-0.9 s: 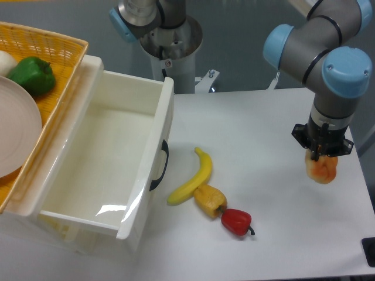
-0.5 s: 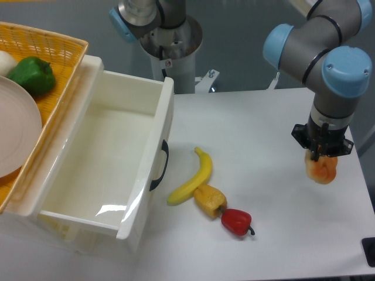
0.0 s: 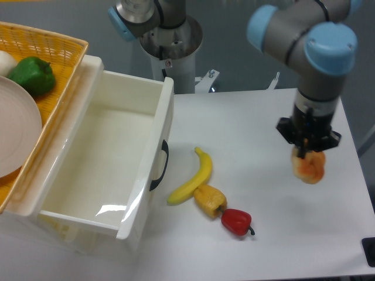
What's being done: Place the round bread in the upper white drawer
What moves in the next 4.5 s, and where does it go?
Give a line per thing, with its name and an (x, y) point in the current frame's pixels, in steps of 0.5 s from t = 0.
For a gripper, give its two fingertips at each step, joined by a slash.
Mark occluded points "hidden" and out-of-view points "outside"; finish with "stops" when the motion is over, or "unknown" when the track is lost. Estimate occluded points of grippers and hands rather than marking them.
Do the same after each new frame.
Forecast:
round bread roll: (308, 164) (257, 153) (189, 150) (117, 148) (107, 149) (107, 150) (111, 154) (121, 171) (119, 172) (116, 173)
gripper: (303, 154)/(303, 154) (244, 140)/(244, 140) (181, 135)/(181, 135) (105, 133)/(105, 133) (101, 137)/(87, 130) (105, 141)/(83, 130) (106, 142)/(79, 129) (107, 143)/(78, 128) (133, 145)/(96, 129) (209, 141)/(172, 128)

